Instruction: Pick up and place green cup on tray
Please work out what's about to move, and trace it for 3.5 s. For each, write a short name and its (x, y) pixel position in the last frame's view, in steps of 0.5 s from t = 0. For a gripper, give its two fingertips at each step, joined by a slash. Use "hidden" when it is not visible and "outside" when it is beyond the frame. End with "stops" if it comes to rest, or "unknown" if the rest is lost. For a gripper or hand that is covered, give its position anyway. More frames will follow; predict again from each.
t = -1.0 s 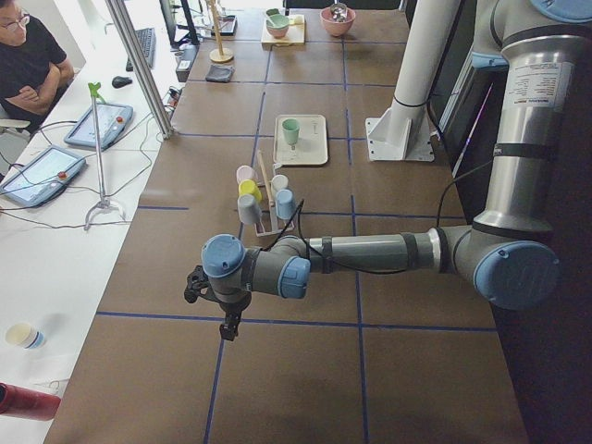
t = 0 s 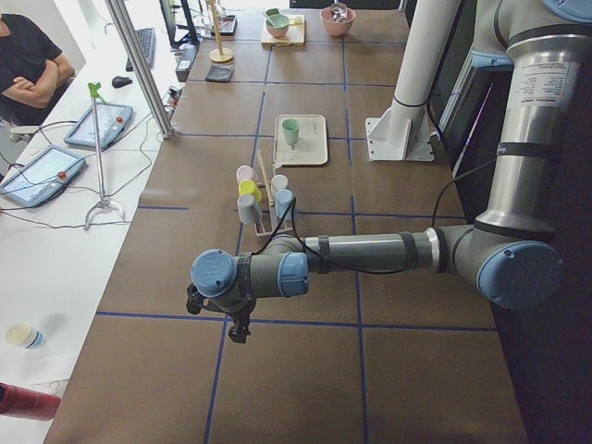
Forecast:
robot's left gripper: (247, 332)/(254, 298) (249, 334)/(255, 300) (248, 340)/(255, 306) (246, 340)/(253, 305) (254, 332)/(261, 298) (261, 331)/(268, 297) stops

